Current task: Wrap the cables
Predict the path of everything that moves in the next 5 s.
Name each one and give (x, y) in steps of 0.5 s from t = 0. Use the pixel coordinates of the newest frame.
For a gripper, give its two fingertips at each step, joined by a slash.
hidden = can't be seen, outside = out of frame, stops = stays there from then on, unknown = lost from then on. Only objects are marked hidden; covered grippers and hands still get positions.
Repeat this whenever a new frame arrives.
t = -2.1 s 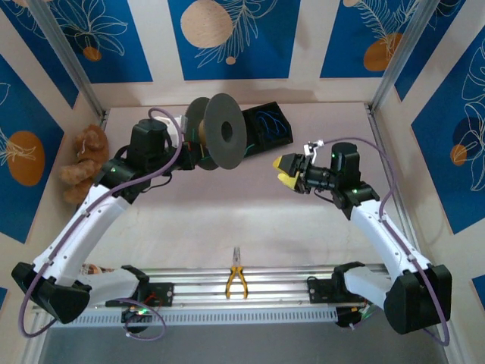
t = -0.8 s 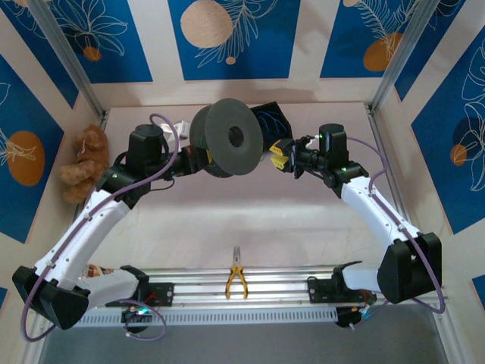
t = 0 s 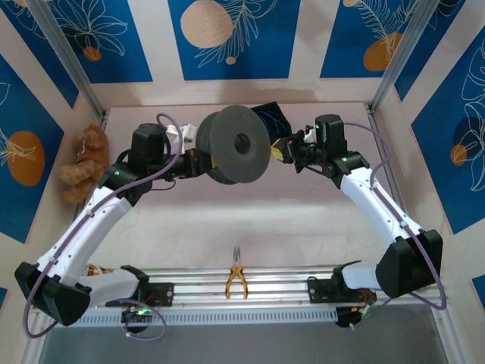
dark gray spool: (233, 145) (242, 164) (252, 172) (246, 168) (241, 168) (236, 165) (231, 155) (224, 145) (209, 146) (199, 169) (207, 177)
green cable: (230, 149) (241, 159) (243, 165) (235, 167) (234, 168) (232, 167) (229, 158) (222, 150) (204, 149) (197, 168) (209, 178)
robot's left gripper: (214, 161)/(215, 160) (221, 174)/(221, 174) (230, 179)/(230, 179) (227, 174)/(227, 174) (219, 180)/(220, 180) (220, 179)/(221, 178) (220, 164)/(220, 163) (215, 158)/(215, 157) (195, 159)/(196, 159) (183, 180)/(184, 180) (198, 185)/(199, 185)
robot's right gripper: (272, 148)/(272, 148) (275, 125)/(276, 125) (256, 121)/(256, 121) (234, 147)/(234, 147) (227, 174)/(227, 173) (223, 165)/(223, 165) (214, 199)/(214, 199) (245, 183)/(247, 180) (261, 183)/(277, 180) (271, 179)/(293, 187) (278, 169)/(294, 175)

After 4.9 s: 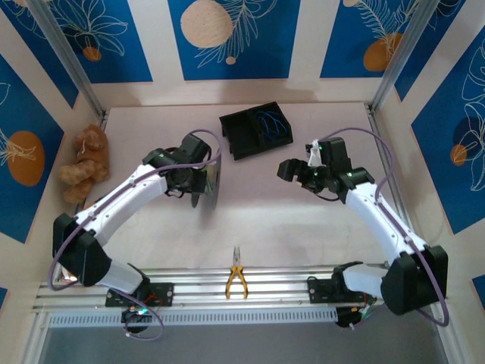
dark gray spool: (206, 177) (212, 177) (218, 177) stops
green cable: (208, 178) (213, 179) (218, 179) (222, 179) stops
blue cable: (271, 124) (271, 124) (271, 124) (271, 124) (270, 124) (271, 113) (277, 86) (273, 110) (269, 134) (266, 153) (266, 155)
robot's left gripper: (194, 185)/(195, 185) (207, 182)/(208, 182) (204, 178)/(217, 180) (199, 171)/(221, 174) (198, 171)/(220, 173) (193, 167)/(221, 169) (180, 160)/(211, 160) (203, 161)/(219, 158) (230, 156)/(237, 155) (243, 159)/(246, 158) (242, 157)/(245, 157)
robot's right gripper: (279, 172)/(296, 180) (273, 146)/(288, 150) (268, 126)/(280, 129) (272, 115)/(278, 116) (271, 125)/(275, 126) (274, 118)/(274, 118) (285, 81)/(285, 81) (291, 124)/(291, 124) (286, 153)/(286, 153) (280, 158)/(280, 158) (280, 160)/(280, 160)

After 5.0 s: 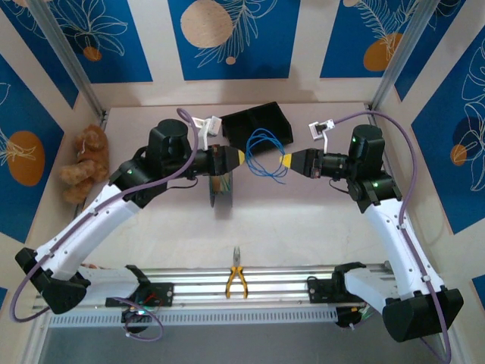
blue cable: (266, 155) (267, 157) (265, 161) (262, 163) (260, 164) (257, 164) (258, 165) (260, 163) (259, 158) (260, 154) (269, 154)
robot's left gripper: (241, 157)/(244, 157) (244, 150)/(251, 154) (251, 150)/(260, 158) (249, 149)/(259, 157) (241, 144)/(253, 153) (237, 143)/(248, 151) (242, 148)/(254, 156) (246, 152)/(248, 154) (226, 141)/(226, 141) (204, 134)/(205, 134) (206, 135)/(206, 135)
robot's right gripper: (280, 160)/(280, 160) (279, 160)/(279, 160) (276, 162)/(276, 162) (271, 166)/(271, 166) (271, 165)/(271, 165) (270, 166)/(270, 166) (269, 167)/(269, 167) (269, 167)/(269, 167) (281, 161)/(281, 161) (293, 160)/(293, 160) (298, 158)/(298, 158)

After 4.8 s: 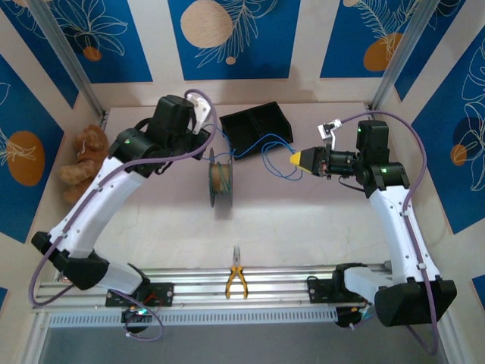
blue cable: (262, 155) (277, 153) (276, 141) (293, 156) (300, 161) (303, 162) (303, 162) (295, 157) (298, 159) (299, 165) (297, 166)
robot's left gripper: (201, 132)/(201, 132) (218, 145)/(218, 145) (244, 132)/(244, 132) (272, 138)/(272, 138) (273, 142)/(273, 142) (260, 127)/(276, 149) (237, 138)/(260, 141) (256, 143)/(270, 139) (255, 150)/(267, 147) (225, 144)/(238, 141) (216, 142)/(236, 135)
robot's right gripper: (292, 159)/(292, 159) (312, 154)/(312, 154) (306, 145)/(313, 151) (292, 133)/(297, 133) (281, 143)/(285, 140) (285, 141)/(285, 141) (289, 133)/(289, 133) (287, 131)/(288, 131) (292, 132)/(293, 132) (295, 137)/(295, 137) (293, 136)/(293, 136)

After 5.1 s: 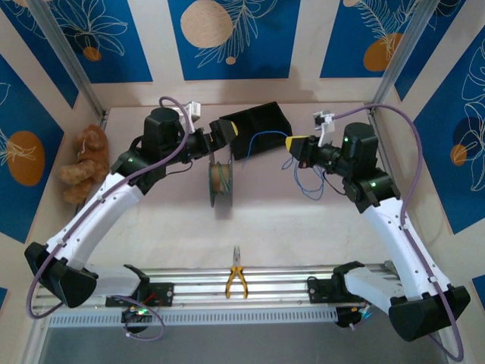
blue cable: (297, 165) (294, 164) (298, 160) (300, 156) (296, 148) (292, 140) (297, 140) (303, 140) (304, 146) (283, 176) (255, 200)
robot's left gripper: (217, 141)/(236, 131) (247, 150)/(256, 129) (258, 142)/(262, 130) (257, 134)/(257, 134) (262, 113)/(262, 112) (282, 127)/(282, 127) (291, 133)/(291, 133) (291, 134)/(291, 134) (269, 132)/(292, 140) (203, 148)/(233, 153) (183, 179)/(210, 179)
robot's right gripper: (288, 140)/(288, 140) (272, 150)/(273, 150) (274, 153)/(274, 153) (278, 159)/(278, 159) (270, 169)/(283, 154) (302, 139)/(306, 145) (296, 147)/(297, 164) (280, 157)/(281, 170) (283, 164)/(283, 164) (267, 195)/(267, 195) (249, 221)/(249, 221)

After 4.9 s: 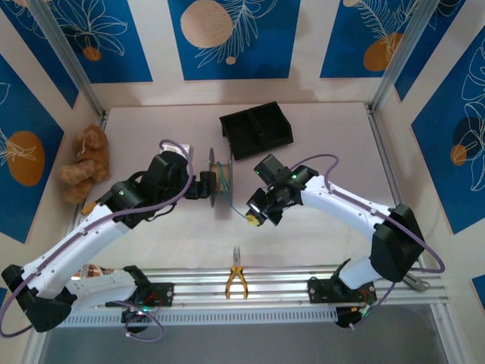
dark gray spool: (221, 178) (221, 178) (221, 178) (221, 178) (221, 178) (221, 178) (221, 178) (221, 177) (220, 169) (220, 151) (223, 140)
green cable: (223, 179) (223, 179) (223, 179) (223, 179) (223, 179) (223, 179) (223, 179) (222, 178) (221, 170) (218, 150) (219, 138)
blue cable: (255, 200) (254, 200) (253, 199) (253, 199) (252, 198) (252, 198) (251, 198) (250, 197) (250, 191) (253, 177) (258, 169)
robot's left gripper: (182, 175)/(211, 177) (189, 181)/(213, 179) (199, 179)/(221, 176) (199, 178)/(218, 177) (202, 179)/(217, 178) (204, 179)/(216, 179) (204, 179)/(217, 179) (210, 179)/(210, 179) (208, 176)/(208, 176) (203, 157)/(204, 157) (204, 147)/(205, 147)
robot's right gripper: (250, 220)/(251, 220) (250, 217)/(250, 218) (246, 215)/(246, 216) (245, 212)/(245, 213) (245, 214)/(245, 214) (244, 214)/(245, 214) (244, 215)/(245, 215) (242, 213)/(243, 213) (239, 210)/(241, 211) (225, 183)/(245, 192) (283, 158)/(290, 162)

